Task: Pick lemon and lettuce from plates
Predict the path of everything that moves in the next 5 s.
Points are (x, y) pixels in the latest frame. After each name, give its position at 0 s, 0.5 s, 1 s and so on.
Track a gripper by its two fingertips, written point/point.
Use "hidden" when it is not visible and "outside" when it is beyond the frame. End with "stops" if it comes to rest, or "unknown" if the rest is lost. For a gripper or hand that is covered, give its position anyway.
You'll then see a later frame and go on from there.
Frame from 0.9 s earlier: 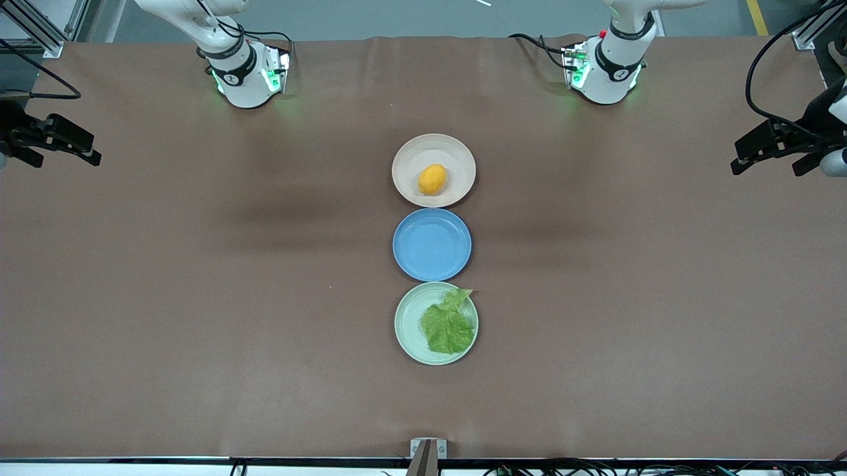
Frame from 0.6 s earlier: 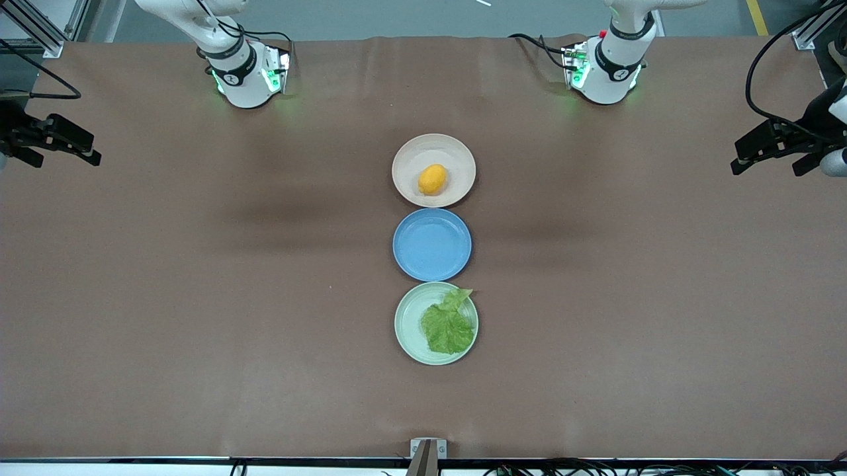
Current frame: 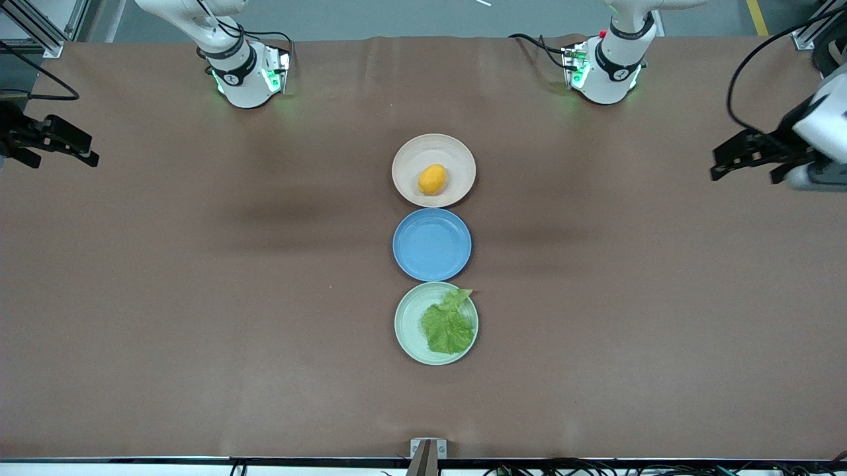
yellow lemon: (431, 180) (431, 180) (431, 180) (431, 180) (431, 180) (431, 180) (431, 181) (425, 186) (384, 208) (297, 244) (272, 257)
green lettuce leaf: (449, 324) (449, 324) (449, 324) (449, 324) (449, 324) (449, 324) (449, 324) (449, 324) (453, 324) (472, 322) (519, 294)
robot's left gripper: (716, 176)/(771, 178) (571, 222)/(618, 221) (486, 284)/(525, 275) (446, 317)/(476, 303) (445, 324)/(469, 313) (445, 327)/(467, 317) (447, 326)/(464, 318) (451, 324)/(463, 318) (457, 324)/(458, 323) (468, 327)/(469, 326) (540, 286)/(541, 286)
robot's right gripper: (41, 163)/(95, 162) (51, 196)/(101, 196) (123, 214)/(168, 213) (254, 193)/(293, 205) (367, 168)/(401, 185) (408, 176)/(438, 191) (416, 179)/(444, 194) (423, 176)/(444, 187) (384, 196)/(408, 205) (260, 246)/(288, 248) (215, 273)/(240, 272)

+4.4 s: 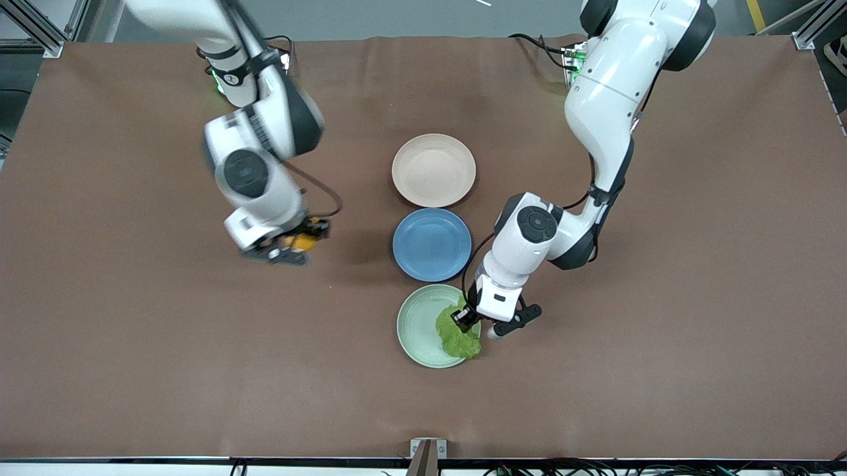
yellow lemon: (303, 241) (279, 254) (254, 266) (235, 272) stops
green lettuce leaf: (459, 329) (507, 301) (555, 273) (595, 251) (597, 250) stops
robot's left gripper: (462, 330)/(463, 329) (516, 298)/(516, 297) (578, 261)/(579, 261) (605, 253)/(607, 253) (603, 256)/(626, 257) (640, 225)/(684, 223) (729, 178)/(782, 179) (759, 188)/(817, 189) (753, 190)/(811, 192) (750, 178)/(807, 180) (752, 177)/(810, 179)
robot's right gripper: (292, 231)/(320, 235) (216, 270)/(242, 269) (225, 275)/(249, 273) (217, 280)/(249, 275) (176, 268)/(213, 267) (100, 234)/(146, 234) (67, 225)/(118, 224) (64, 218)/(114, 218) (56, 199)/(108, 198) (65, 191)/(116, 191) (66, 177)/(116, 176)

